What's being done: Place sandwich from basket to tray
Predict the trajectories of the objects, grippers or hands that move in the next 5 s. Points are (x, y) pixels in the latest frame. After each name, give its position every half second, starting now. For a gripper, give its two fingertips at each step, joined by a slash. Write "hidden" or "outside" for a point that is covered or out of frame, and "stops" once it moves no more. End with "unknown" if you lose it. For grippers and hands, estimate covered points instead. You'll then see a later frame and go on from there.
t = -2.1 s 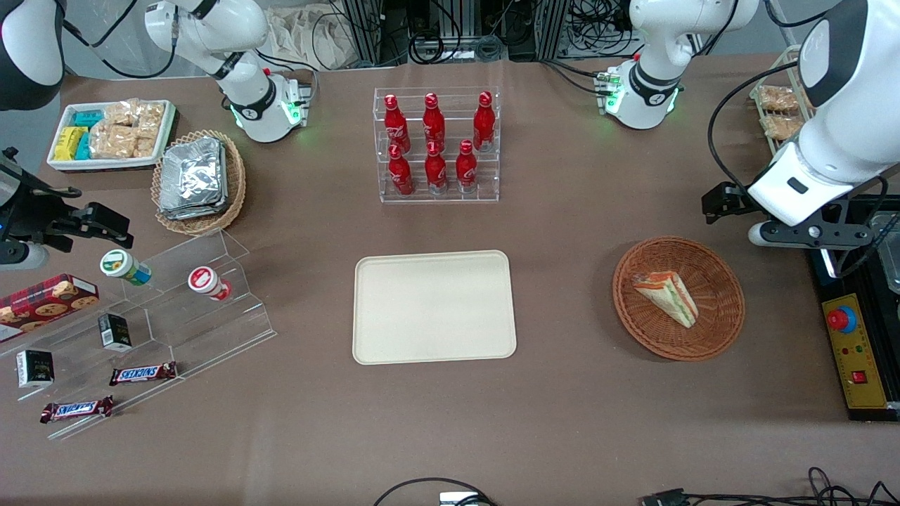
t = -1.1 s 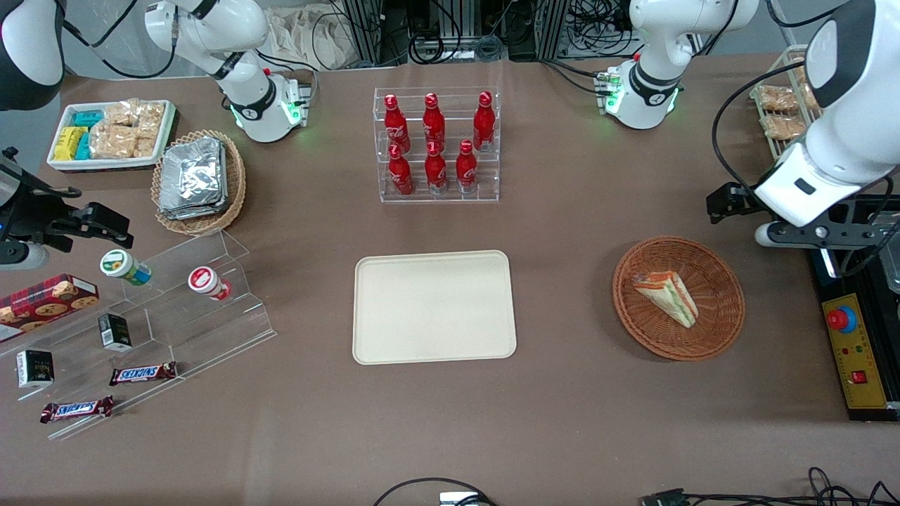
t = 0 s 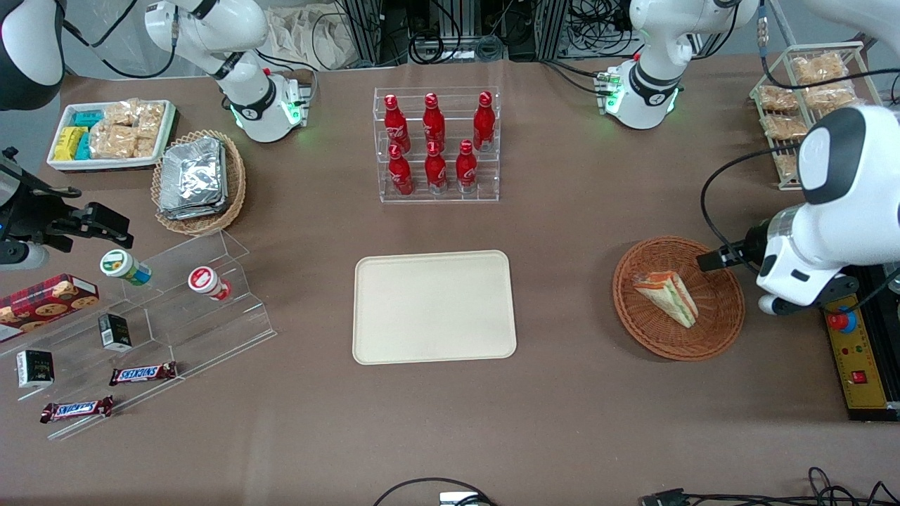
gripper: (702, 262)/(747, 246) (684, 276)/(725, 258) (671, 286)/(707, 266) (659, 295)/(693, 274) (652, 298)/(683, 277) (658, 294)/(673, 284) (674, 286)/(687, 280) (663, 275)/(673, 275) (589, 275)/(599, 278) (535, 292)/(544, 294) (503, 300)/(511, 301)

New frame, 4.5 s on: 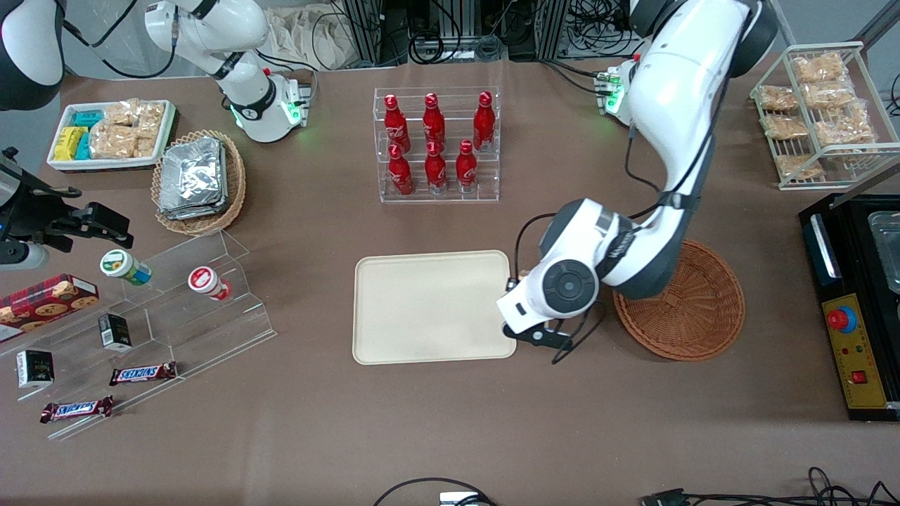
gripper: (533, 293)/(542, 295) (502, 300)/(510, 301) (497, 297)/(505, 298) (495, 297)/(503, 298) (491, 294)/(499, 296) (481, 295)/(507, 299) (482, 309)/(521, 314) (600, 288)/(650, 286) (702, 231)/(757, 228) (713, 207)/(767, 204) (707, 208)/(760, 204)

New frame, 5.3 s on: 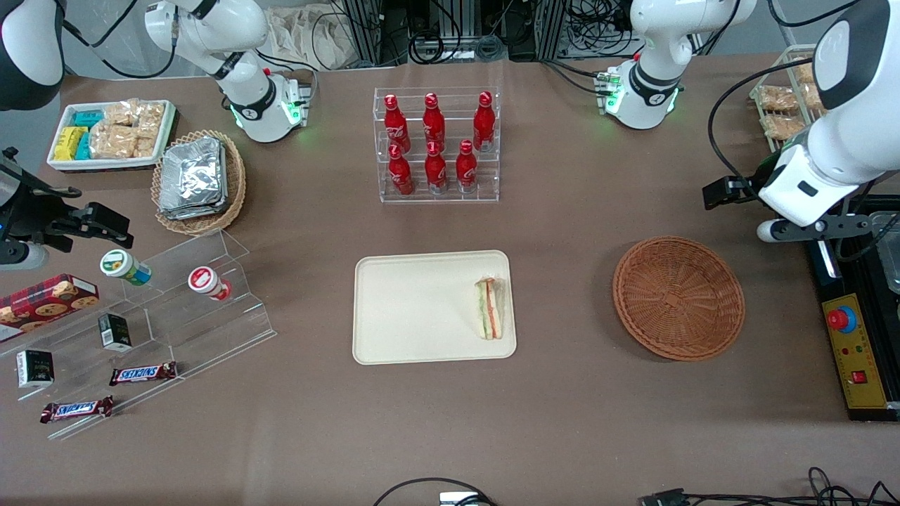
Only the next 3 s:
gripper: (709, 205)/(761, 201) (711, 213)/(764, 209) (718, 222)/(772, 217) (719, 224)/(772, 220) (719, 220)/(773, 215) stops

